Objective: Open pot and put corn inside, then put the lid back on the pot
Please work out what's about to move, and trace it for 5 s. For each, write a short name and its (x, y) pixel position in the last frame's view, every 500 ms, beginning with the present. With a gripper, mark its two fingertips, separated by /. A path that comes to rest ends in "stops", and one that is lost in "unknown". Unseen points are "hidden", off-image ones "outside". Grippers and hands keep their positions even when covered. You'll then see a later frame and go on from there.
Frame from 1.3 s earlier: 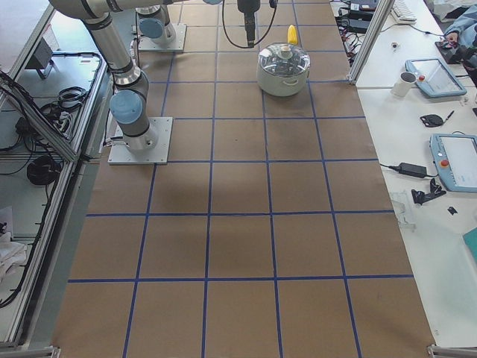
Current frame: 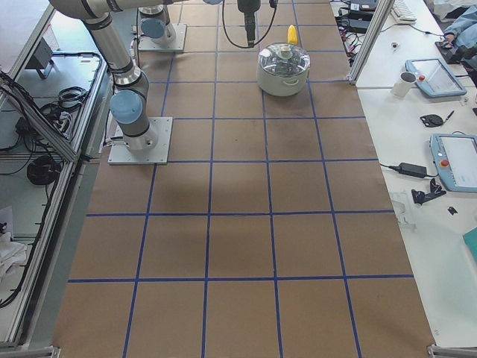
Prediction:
glass pot lid: (284, 59) (284, 59) (284, 59) (284, 59) (284, 59) (284, 59) (284, 59) (284, 59) (285, 58) (285, 56) (278, 51)
yellow corn cob: (292, 35) (292, 35) (292, 35) (292, 35) (292, 35) (292, 35) (292, 35) (292, 35) (294, 31) (295, 26) (298, 15)
robot's left gripper: outside outside outside/(272, 5) (290, 12)/(276, 17) (294, 23)/(279, 27) (298, 27)/(283, 32) (299, 30)/(284, 35) (298, 34)/(283, 37) (295, 36)/(284, 39) (293, 28)/(287, 30) (296, 6)/(290, 9)
robot's right gripper: (250, 35)/(252, 49) (251, 34)/(252, 48) (251, 34)/(252, 48) (256, 33)/(257, 47) (276, 28)/(276, 42) (285, 37)/(284, 50) (287, 46)/(286, 58) (288, 49)/(287, 60) (288, 52)/(287, 61) (288, 51)/(288, 57) (286, 39)/(286, 46)

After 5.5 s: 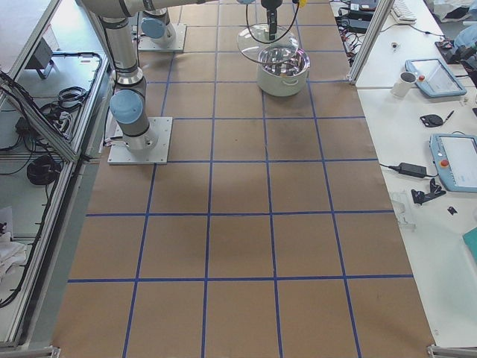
glass pot lid: (268, 44) (256, 49) (250, 52) (250, 53) (250, 54) (250, 54) (252, 53) (254, 52) (270, 48) (280, 48) (285, 51)
yellow corn cob: (301, 1) (294, 12) (290, 26) (289, 43) (288, 58) (287, 64) (287, 67) stops
robot's left gripper: outside (287, 10)/(283, 14) (284, 29)/(279, 33) (286, 48)/(281, 51) (287, 56)/(282, 59) (289, 58)/(282, 61) (293, 47)/(278, 56) (285, 24)/(270, 34) outside/(269, 5) outside outside
robot's right gripper: (271, 33)/(272, 41) (255, 39)/(257, 47) (254, 40)/(256, 48) (254, 42)/(257, 49) (254, 42)/(257, 50) (254, 42)/(257, 50) (254, 42)/(257, 50) (257, 41)/(260, 48) (271, 36)/(274, 44) (285, 39)/(287, 46) (288, 44)/(289, 51)

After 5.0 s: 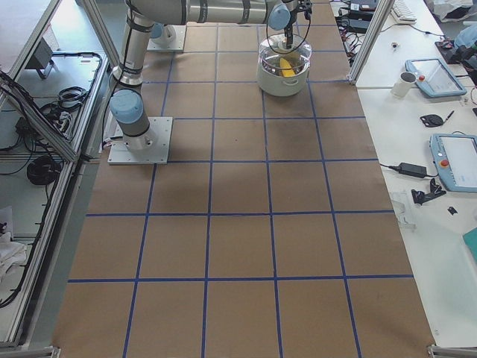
robot's right gripper: (288, 44)/(289, 51) (288, 47)/(289, 53) (287, 50)/(288, 56) (287, 51)/(288, 57) (287, 51)/(288, 58) (287, 52)/(288, 58) (287, 52)/(289, 58) (287, 52)/(288, 59) (287, 53)/(288, 60) (286, 49)/(289, 61) (284, 38)/(286, 51)

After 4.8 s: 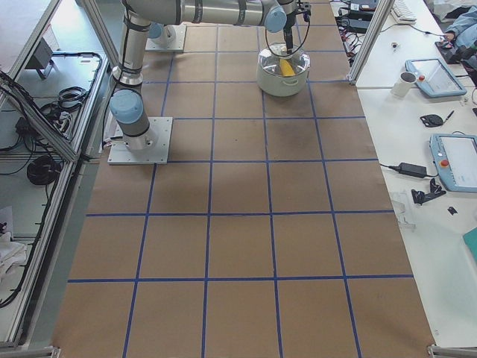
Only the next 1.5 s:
robot's right gripper: (287, 43)/(290, 56) (274, 36)/(275, 49) (258, 35)/(259, 49) (257, 35)/(257, 49)

